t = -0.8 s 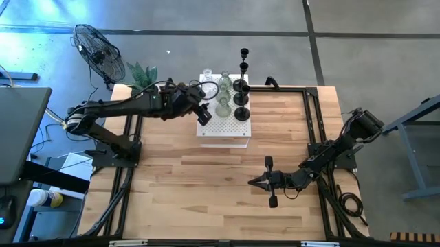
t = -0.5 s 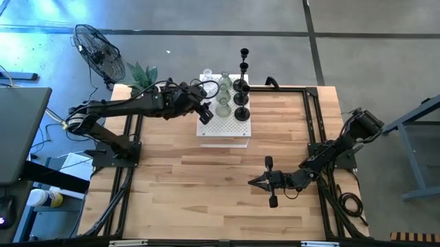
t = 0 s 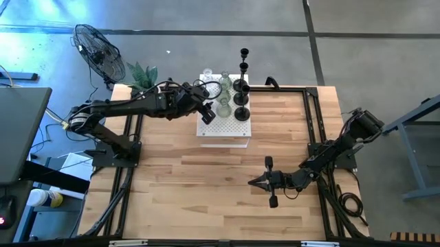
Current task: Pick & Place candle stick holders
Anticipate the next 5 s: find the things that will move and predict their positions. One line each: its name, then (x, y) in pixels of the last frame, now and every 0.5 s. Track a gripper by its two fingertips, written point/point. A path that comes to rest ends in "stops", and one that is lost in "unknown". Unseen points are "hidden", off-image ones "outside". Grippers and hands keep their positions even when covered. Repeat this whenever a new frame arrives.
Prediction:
robot's left gripper: (206, 95)/(212, 102) (206, 95)/(212, 103) (205, 92)/(213, 101) (200, 98)/(203, 104) (192, 133)/(192, 133) (177, 123)/(177, 123) (173, 125)/(173, 125) stops
robot's right gripper: (248, 184)/(248, 184) (248, 184)/(248, 184) (248, 184)/(248, 184) (247, 180)/(247, 179) (261, 145)/(261, 145) (273, 128)/(273, 128) (278, 118)/(278, 118) stops

